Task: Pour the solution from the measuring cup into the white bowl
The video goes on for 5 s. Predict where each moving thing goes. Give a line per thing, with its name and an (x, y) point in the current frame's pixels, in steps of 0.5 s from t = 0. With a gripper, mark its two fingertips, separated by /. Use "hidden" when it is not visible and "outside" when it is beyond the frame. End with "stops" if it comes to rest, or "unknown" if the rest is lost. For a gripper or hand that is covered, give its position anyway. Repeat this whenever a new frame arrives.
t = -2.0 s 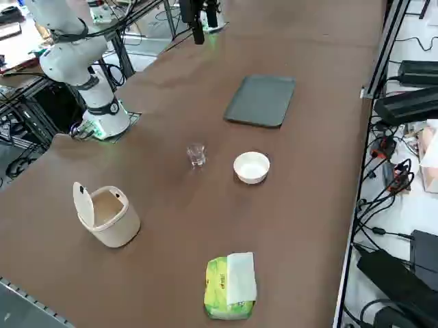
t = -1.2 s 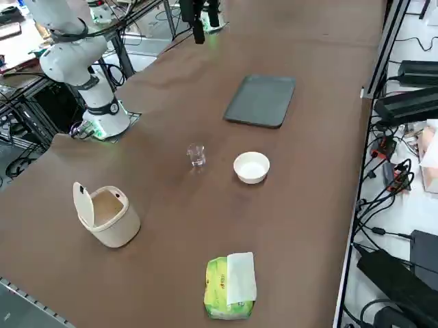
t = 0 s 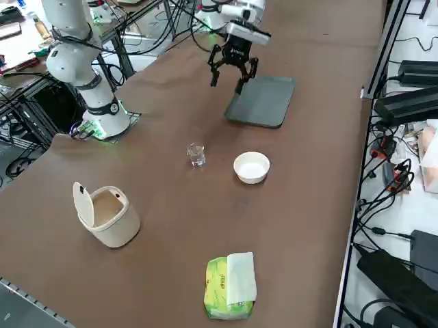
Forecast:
gripper: (212, 86)/(238, 93) (206, 104)/(229, 115) (200, 123)/(219, 137) (197, 134)/(214, 147) (194, 136)/(209, 150) (195, 140)/(210, 153) (195, 143)/(209, 157) (192, 145)/(205, 159) (190, 146)/(202, 160) stops

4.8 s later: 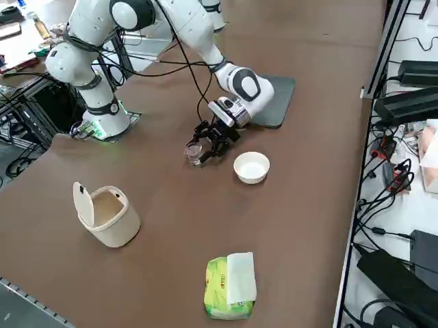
clear measuring cup: (194, 154) (194, 154) (196, 153) (199, 149) (202, 145) (223, 130) (239, 124) (248, 128) (254, 132) (253, 137) (252, 142)
gripper: (188, 147)/(200, 161) (188, 147)/(201, 162) (188, 148)/(199, 162) (188, 149)/(198, 160) (196, 139)/(208, 150) (214, 123)/(229, 132) (233, 122)/(251, 128) (242, 125)/(262, 130) (244, 131)/(263, 136) (243, 137)/(262, 142) (242, 141)/(262, 146)

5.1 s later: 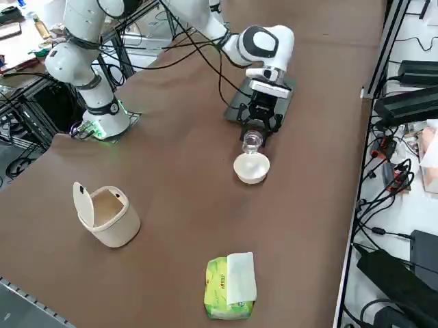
clear measuring cup: (252, 143) (250, 144) (249, 146) (248, 146) (247, 146) (247, 145) (247, 145) (248, 145) (249, 147) (251, 151) (251, 153)
gripper: (242, 142)/(261, 148) (240, 143)/(258, 149) (239, 144)/(257, 150) (239, 144)/(257, 149) (238, 144)/(256, 149) (237, 142)/(255, 148) (237, 142)/(255, 146) (237, 143)/(256, 147) (238, 145)/(256, 150) (240, 150)/(259, 153) (240, 153)/(259, 156)

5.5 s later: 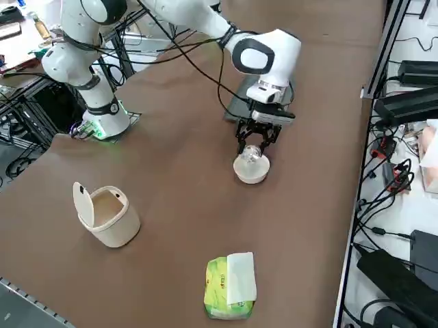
gripper: (239, 154)/(258, 156) (238, 154)/(256, 156) (238, 155)/(256, 156) (237, 156)/(255, 157) (238, 157)/(256, 156) (240, 156)/(258, 154) (242, 154)/(261, 152) (242, 153)/(260, 149) (244, 151)/(262, 147) (246, 149)/(264, 143) (246, 145)/(265, 138)

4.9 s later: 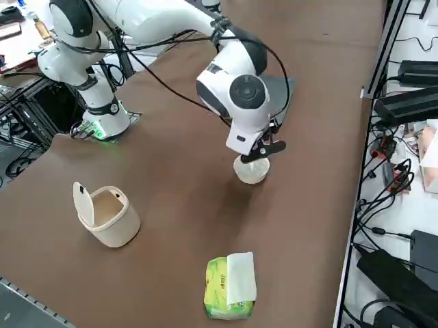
clear measuring cup: hidden hidden hidden hidden hidden hidden (210, 135) (201, 145) (196, 151) stops
gripper: (246, 146)/(265, 139) (245, 148)/(264, 140) (241, 152)/(260, 144) (239, 152)/(257, 144) (227, 157)/(246, 152) (222, 140)/(242, 142) (194, 128)/(212, 138) (188, 136)/(203, 148) (183, 150)/(197, 161) (186, 149)/(199, 160) (189, 148)/(203, 159)

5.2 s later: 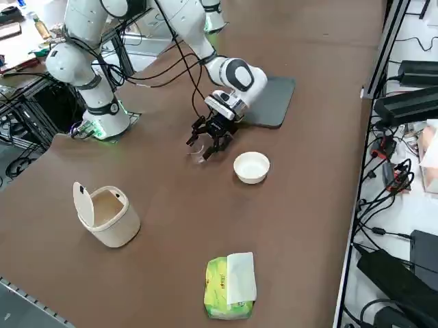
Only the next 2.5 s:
gripper: (188, 145)/(204, 158) (190, 142)/(207, 156) (200, 114)/(219, 129) (200, 70)/(225, 82) (186, 56)/(215, 59) (182, 65)/(207, 53)

